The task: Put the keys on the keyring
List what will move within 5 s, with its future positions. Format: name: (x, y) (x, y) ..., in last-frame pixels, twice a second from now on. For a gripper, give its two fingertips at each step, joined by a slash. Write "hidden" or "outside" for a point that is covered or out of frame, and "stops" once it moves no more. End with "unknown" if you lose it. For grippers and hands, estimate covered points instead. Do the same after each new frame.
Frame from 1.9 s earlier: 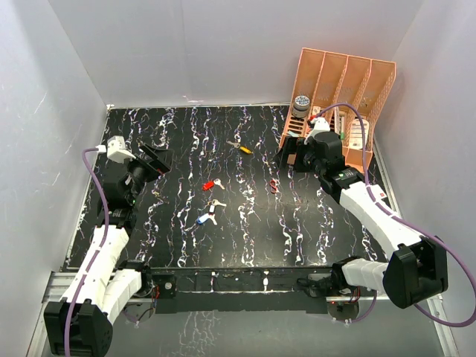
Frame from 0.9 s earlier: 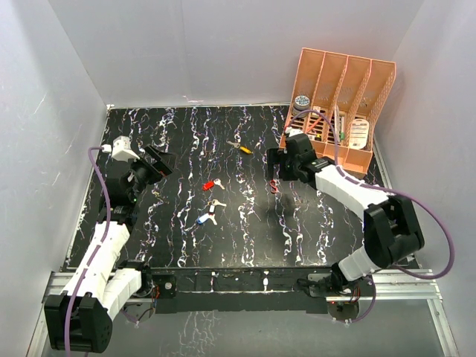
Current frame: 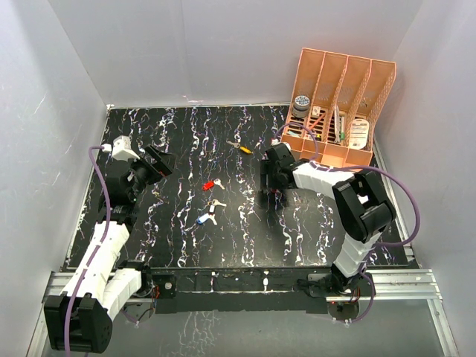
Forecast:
red carabiner keyring: (273, 186) (266, 188) (263, 189) (260, 191) (259, 191) (259, 191) hidden hidden hidden (263, 189) (263, 189)
robot's left gripper: (156, 164)/(175, 154) (154, 165)/(174, 155) (154, 165)/(174, 155) (162, 166)/(181, 157) (167, 163)/(185, 157) stops
robot's right gripper: (263, 186)/(280, 186) (249, 184)/(265, 184) (236, 184)/(252, 183) (239, 178)/(256, 177) (249, 179)/(267, 177) (253, 187)/(271, 186) (249, 190)/(266, 189) (243, 200)/(261, 198) (236, 194)/(253, 193) (235, 186)/(253, 184) (245, 174)/(265, 172)

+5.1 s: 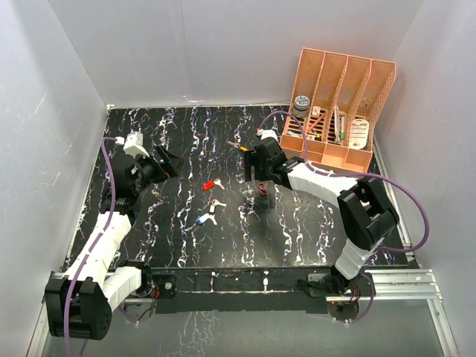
robot's right gripper: (246, 175)/(266, 173) (251, 187)/(270, 186) (249, 191)/(267, 190) (246, 189)/(263, 189) (251, 186)/(264, 186) (257, 186)/(264, 186) (258, 186)/(264, 186) (259, 185)/(264, 185) (260, 184)/(261, 184) (267, 185)/(268, 185) (274, 171)/(275, 171)

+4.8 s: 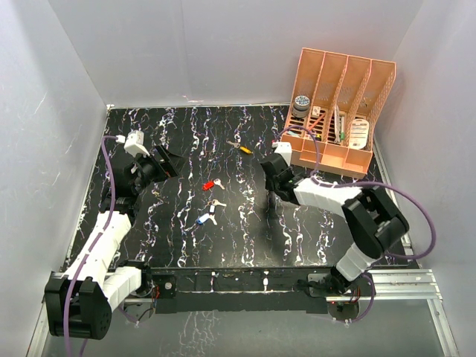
robot's left gripper: (168, 163)/(186, 158) (179, 165)/(195, 161) (186, 166)/(203, 162) (193, 175)/(208, 172) (200, 184)/(215, 182) (202, 180)/(215, 179) (207, 178)/(216, 178) (209, 178)/(215, 178) stops
robot's right gripper: (272, 180)/(273, 180) (273, 164)/(274, 164) (272, 164)/(273, 164) (268, 165)/(269, 165) stops

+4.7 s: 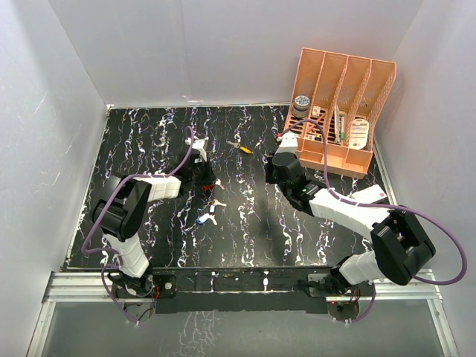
red carabiner keyring: hidden hidden hidden (266, 173) (266, 173) hidden (260, 196) hidden hidden hidden (258, 193)
robot's left gripper: (212, 178)/(216, 178) (212, 178)/(214, 178) (210, 176)/(216, 176) (209, 177)/(215, 177) (209, 178)/(215, 178) (205, 170)/(213, 169) (194, 164)/(208, 162) (192, 168)/(207, 166) (191, 168)/(207, 166) (191, 169)/(206, 167) (198, 169)/(211, 167)
robot's right gripper: (267, 165)/(268, 165) (267, 165)/(268, 165) (267, 166)/(268, 166) (268, 167)/(268, 167) (268, 167)/(268, 167) (264, 177)/(265, 177) (262, 188)/(262, 188) (260, 187)/(265, 186) (256, 185)/(268, 183) (260, 184)/(263, 184) (258, 183)/(259, 183)

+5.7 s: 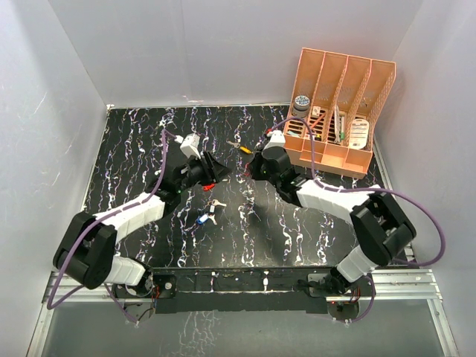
red carabiner keyring: (248, 170) (247, 163) (246, 160) (246, 159) (245, 159) (245, 161) (245, 163) hidden (251, 168) (251, 167) (254, 165)
robot's left gripper: (223, 170)/(231, 169) (237, 168)/(242, 166) (241, 169)/(245, 167) (243, 167)/(246, 166) (244, 165)/(245, 165) (244, 165)/(245, 164) (244, 169)/(245, 168) (247, 171)/(248, 170) (248, 171)/(249, 171) (246, 171)/(250, 170) (236, 167)/(248, 165)

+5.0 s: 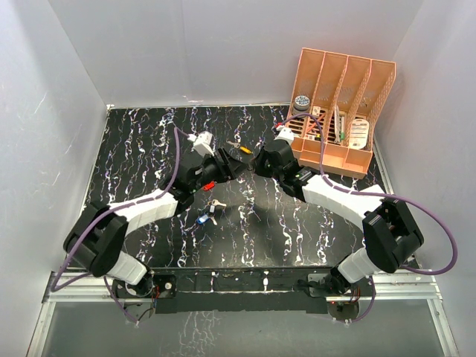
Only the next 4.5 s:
red carabiner keyring: (254, 165) hidden hidden hidden (258, 176) stops
robot's left gripper: (237, 167)/(248, 165) (216, 171)/(232, 167) (208, 183)/(223, 181) (205, 182)/(218, 179) (207, 182)/(218, 179) (208, 179)/(217, 177) (209, 178)/(216, 177) (211, 176)/(216, 175) stops

